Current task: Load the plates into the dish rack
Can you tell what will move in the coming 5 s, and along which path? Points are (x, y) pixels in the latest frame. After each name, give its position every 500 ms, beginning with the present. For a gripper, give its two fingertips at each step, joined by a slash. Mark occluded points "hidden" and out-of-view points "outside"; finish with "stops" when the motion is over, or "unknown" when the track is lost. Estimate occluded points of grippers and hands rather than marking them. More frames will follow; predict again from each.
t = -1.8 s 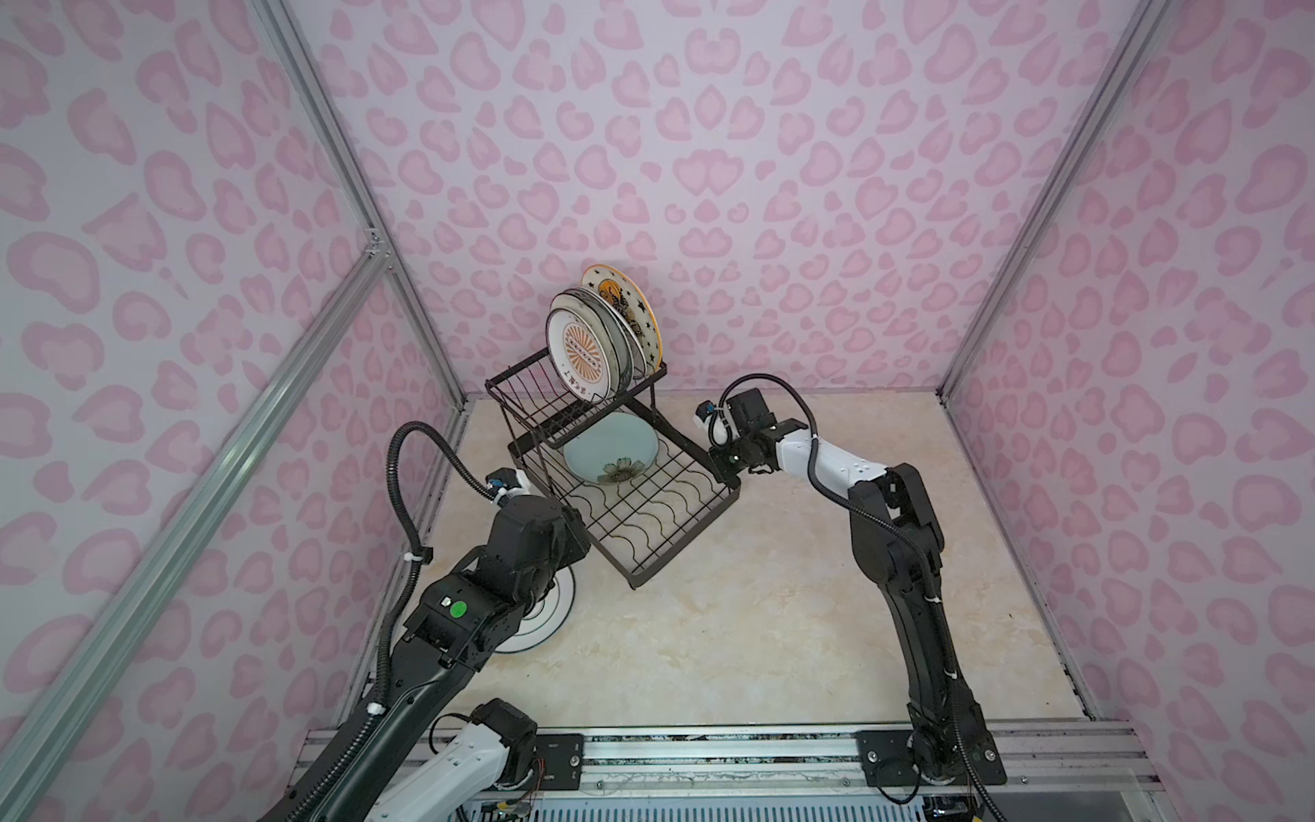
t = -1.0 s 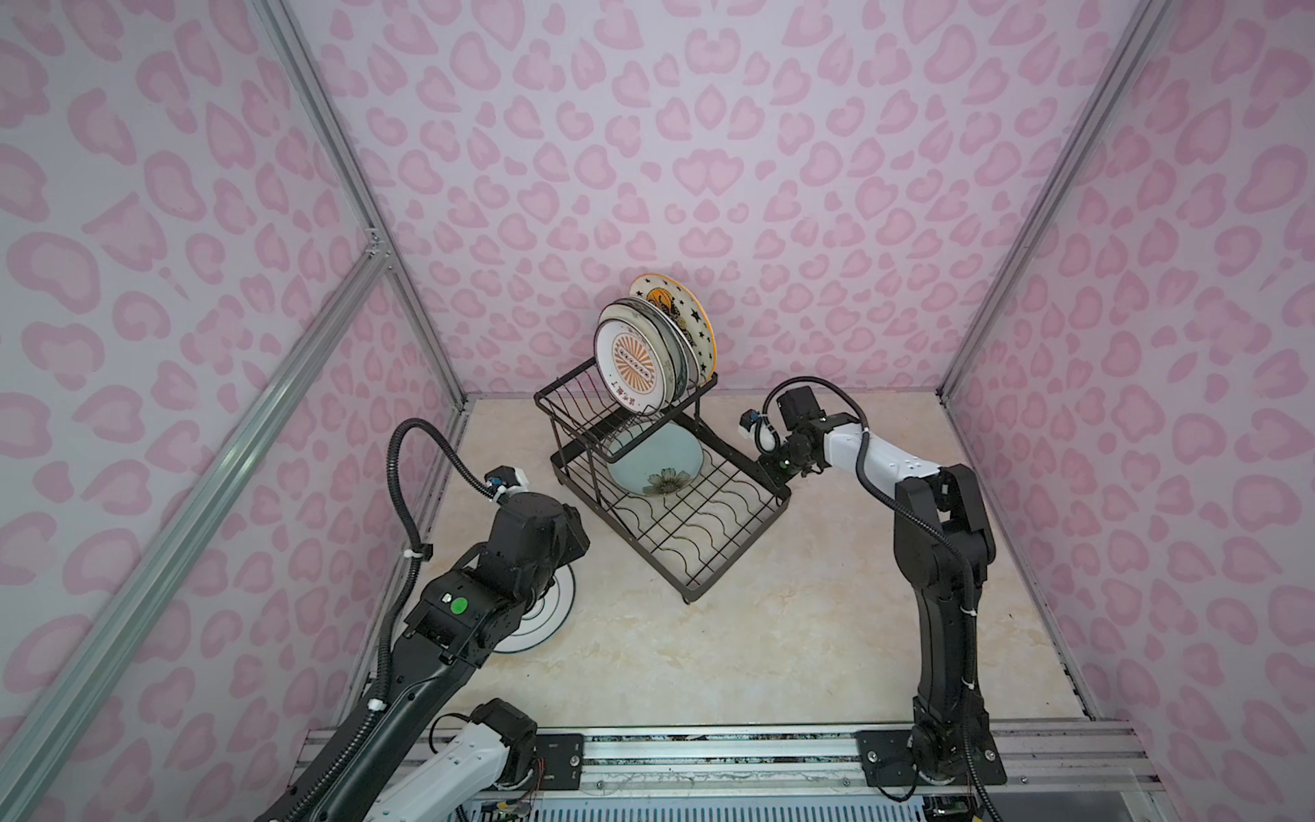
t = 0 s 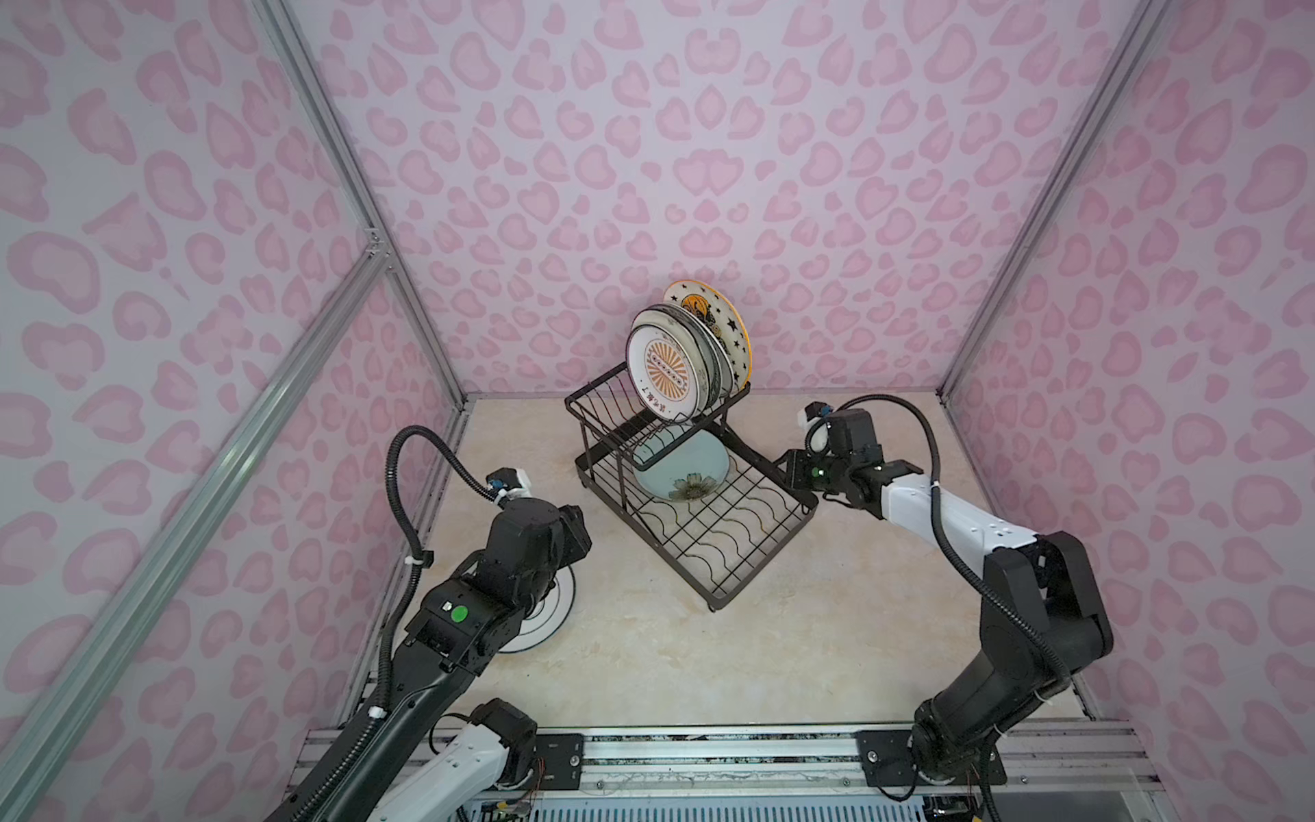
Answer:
mint green flower plate: (682, 464) (682, 464) (682, 464) (695, 471) (715, 482) (736, 493) (732, 518) (720, 521) (713, 517) (709, 509) (704, 477)
robot's left gripper: (549, 524)/(579, 510) (549, 531)/(579, 518) (545, 534)/(576, 520) (549, 535)/(579, 522) (559, 532)/(589, 520) (595, 533)/(622, 523) (634, 523)/(658, 516) (659, 528)/(680, 524) (666, 513)/(667, 513) (663, 507)/(666, 506) (632, 505)/(652, 499)
robot's right gripper: (772, 467)/(786, 469) (722, 484)/(736, 493) (710, 474)/(719, 481) (724, 473)/(725, 473) (746, 464)/(747, 464) (780, 485)/(781, 485) (777, 508)/(778, 508) (764, 509)/(764, 509) (758, 502)/(759, 503) (744, 501)/(748, 503) (749, 482)/(750, 482)

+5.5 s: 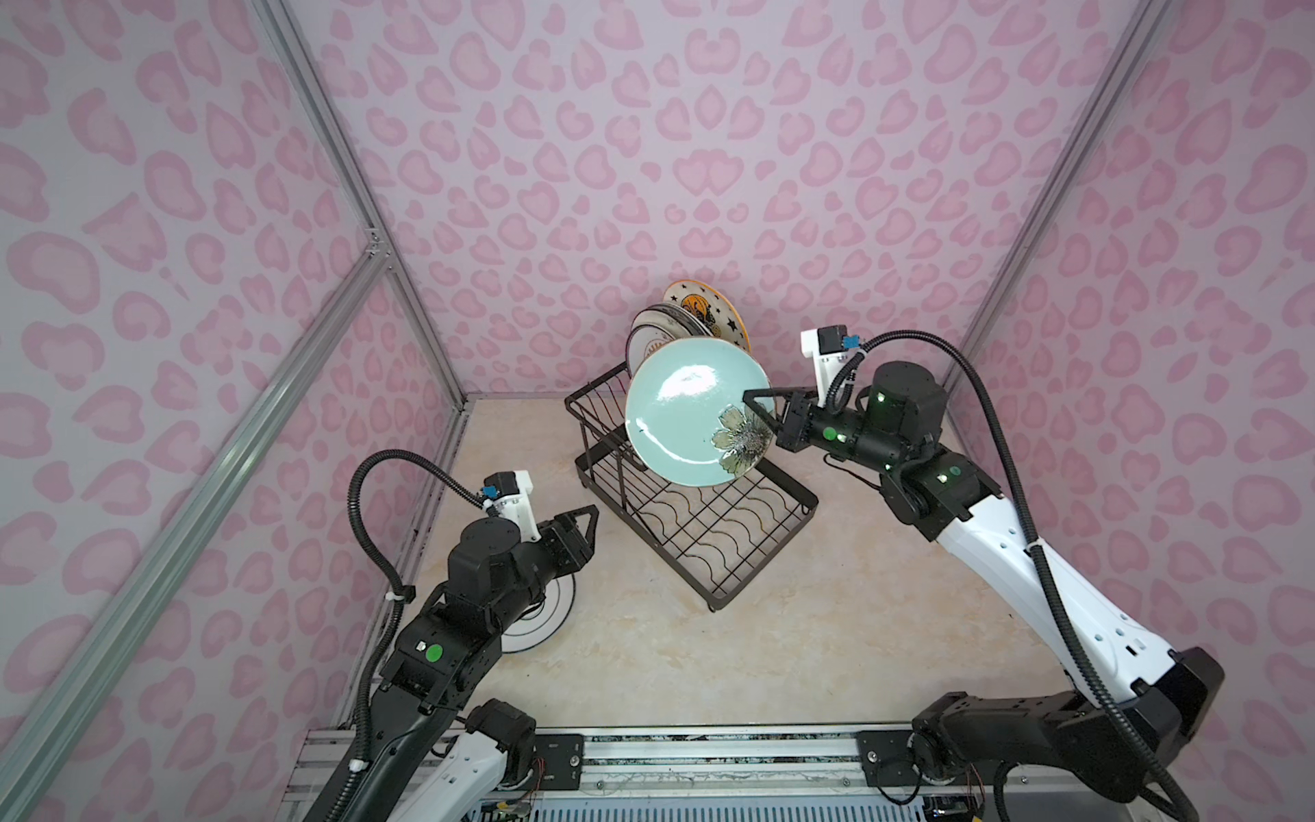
mint green flower plate: (699, 411) (643, 351) (623, 347) (625, 349) (627, 351) (629, 353) (628, 362) (634, 372) stops
robot's left gripper: (571, 518)/(596, 509) (556, 537)/(582, 527) (563, 547)/(588, 536) (566, 545)/(591, 534) (566, 544)/(590, 533) (565, 544)/(589, 533) (564, 544)/(589, 533) (564, 544)/(588, 533) (559, 548)/(585, 536) (546, 556)/(573, 541) (525, 592)/(551, 571)
robot's right gripper: (745, 395)/(746, 394) (680, 333)/(682, 333) (647, 330)/(649, 329) (647, 328)/(649, 326) (656, 335)/(658, 334) (655, 334)/(657, 332) (652, 344)/(654, 343) (661, 354)/(663, 352) (666, 352)/(679, 344) (690, 337)/(709, 328) (684, 487)/(699, 479)

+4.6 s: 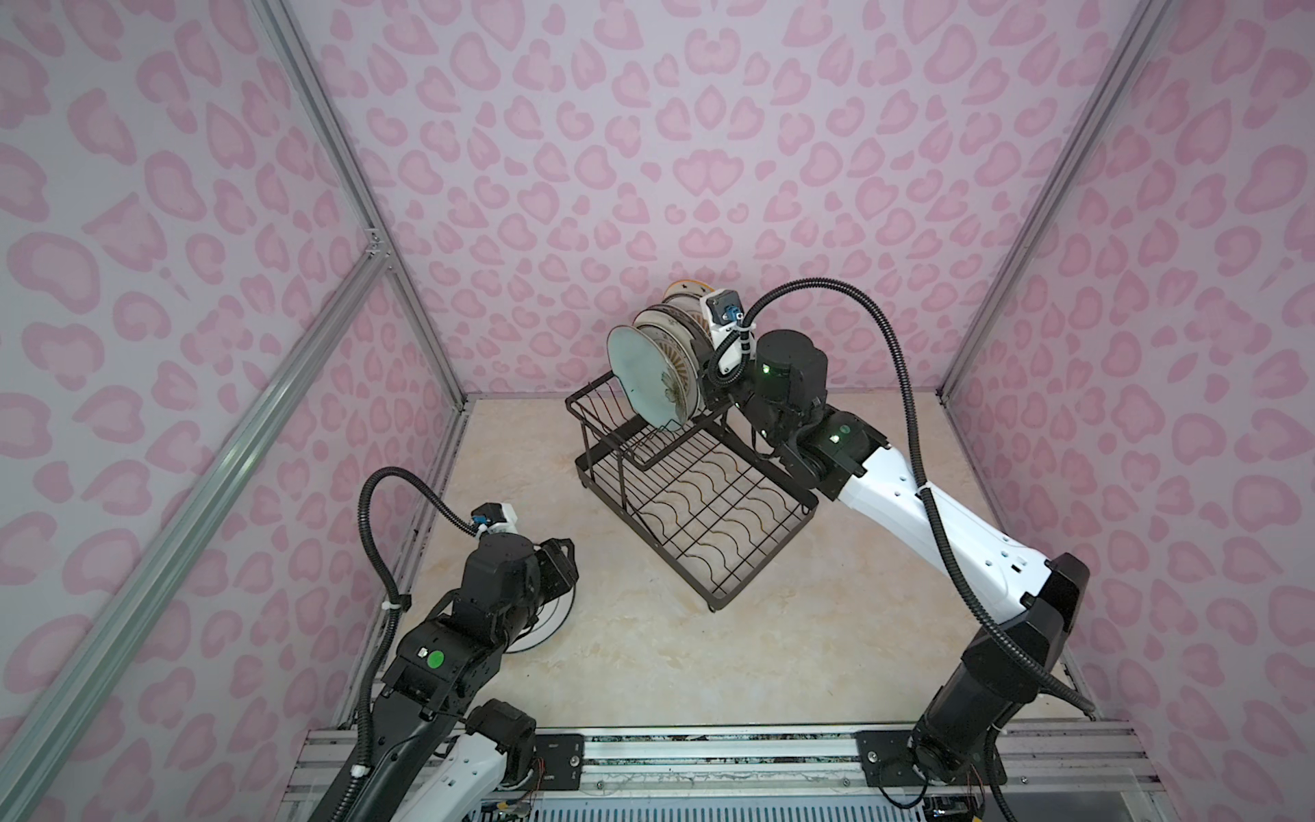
white plate with black characters: (520, 598) (520, 598) (520, 598) (520, 598) (520, 598) (526, 597) (547, 580) (558, 551) (568, 526) (572, 518) (577, 506)
robot's left gripper: (544, 557)/(571, 543) (522, 603)/(546, 581) (504, 615)/(524, 589) (503, 603)/(523, 578) (505, 601)/(526, 577) (505, 597)/(526, 574) (493, 590)/(516, 566) (495, 582)/(518, 559) (511, 574)/(533, 554) (527, 541)/(529, 540) (534, 531)/(535, 530)
robot's right gripper: (693, 342)/(714, 332) (672, 532)/(686, 525) (591, 612)/(605, 613) (561, 600)/(572, 607) (559, 603)/(570, 609) (574, 598)/(575, 598) (598, 569)/(599, 569) (617, 525)/(617, 525) (622, 520)/(622, 521) (625, 519)/(625, 520) (607, 517)/(615, 521)

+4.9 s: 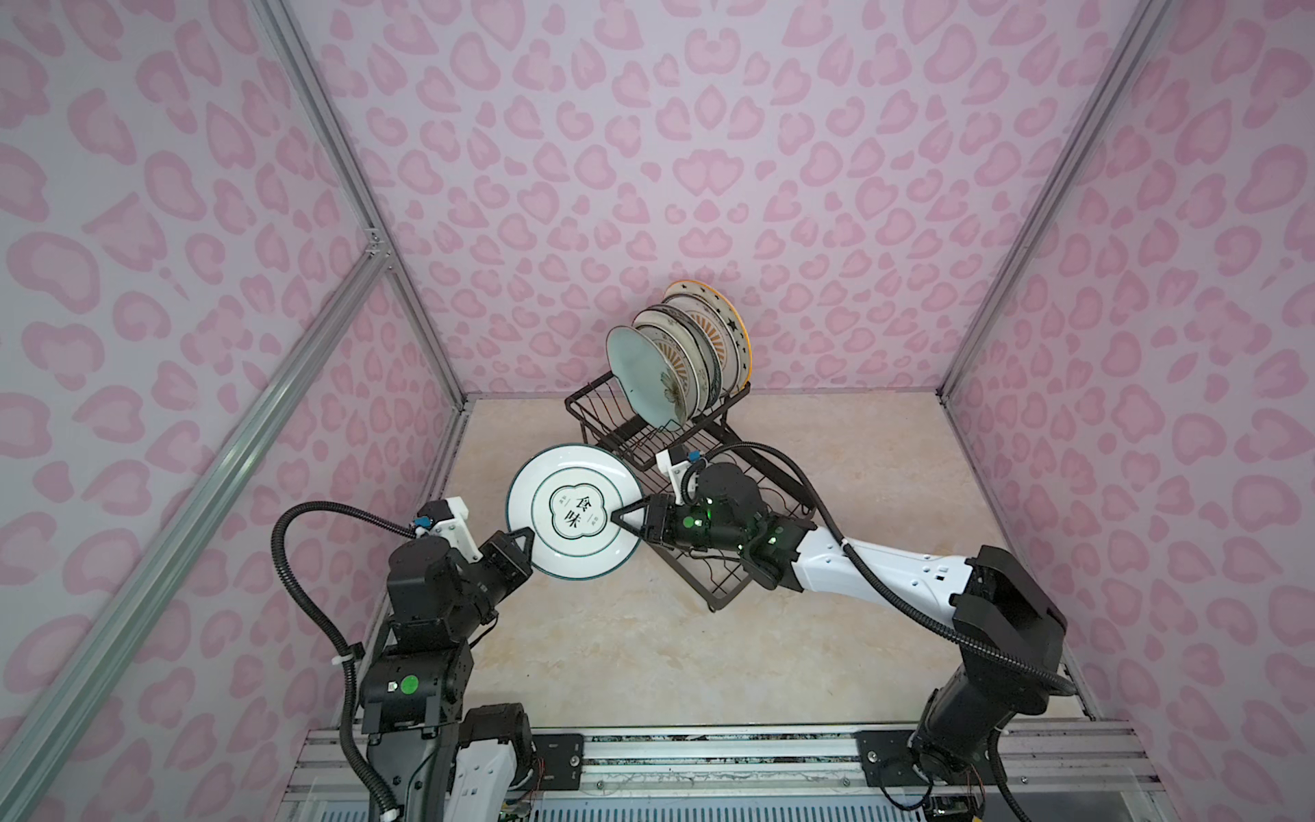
white plate with black characters: (575, 512) (582, 484) (605, 382) (614, 363) (620, 369) (617, 368) (613, 363) (614, 367) (613, 380) (620, 386) (625, 386)
robot's left gripper: (531, 533)/(533, 532) (531, 530)/(539, 523) (517, 539)/(539, 523) (510, 550)/(534, 533) (508, 549)/(533, 532) (508, 549)/(533, 532) (508, 549)/(533, 532) (508, 548)/(533, 532) (506, 549)/(532, 532) (505, 538)/(534, 520) (484, 481)/(534, 456)
robot's right gripper: (611, 517)/(620, 521) (615, 496)/(616, 497) (653, 367)/(655, 367) (647, 346)/(650, 345) (656, 364)/(658, 362) (651, 366)/(653, 365) (650, 363)/(652, 362) (650, 366)/(652, 365) (644, 380)/(647, 378) (646, 376)/(665, 367) (763, 352)/(808, 341)

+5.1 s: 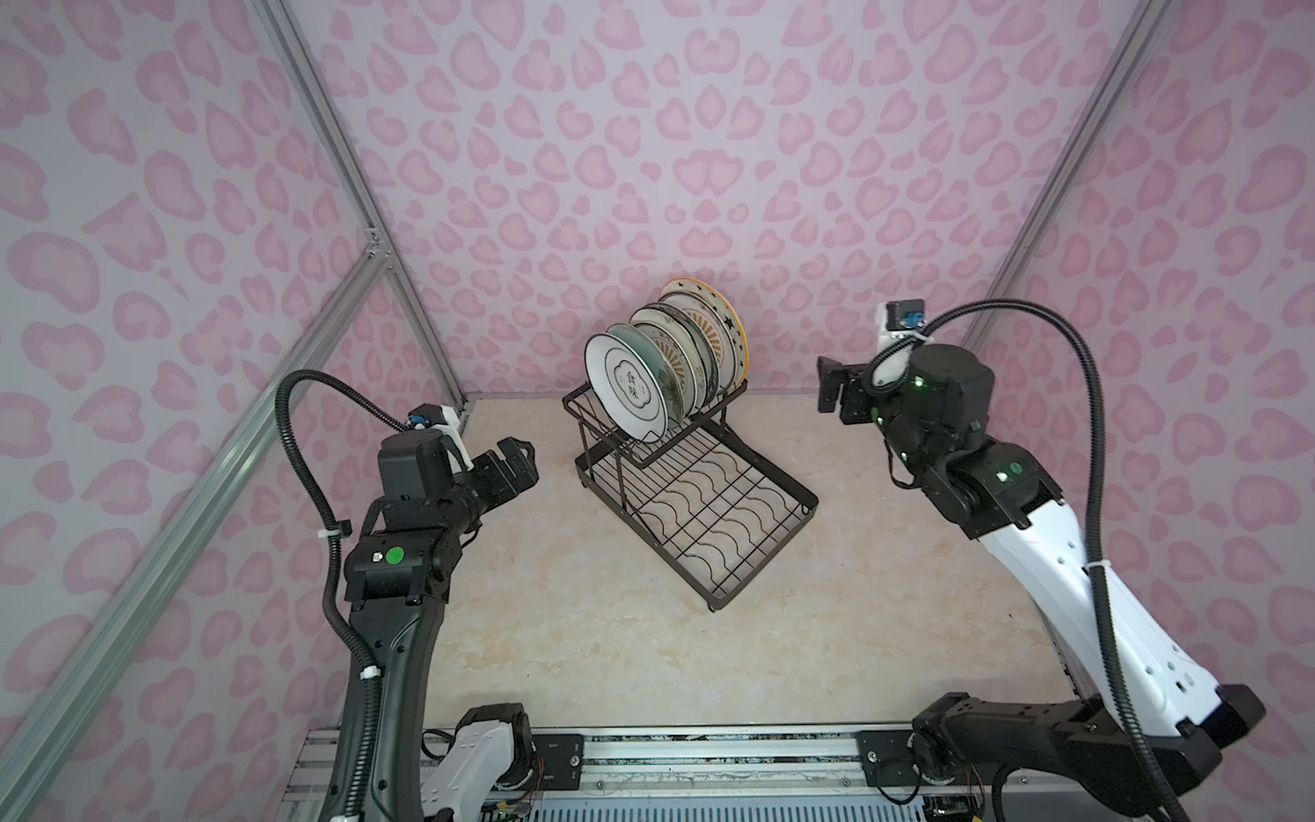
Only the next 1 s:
robot's left gripper: (480, 474)/(530, 447) (449, 505)/(505, 482) (480, 517)/(529, 502)
robot's right gripper: (819, 361)/(886, 356) (892, 464)/(951, 476) (889, 497)/(941, 509)

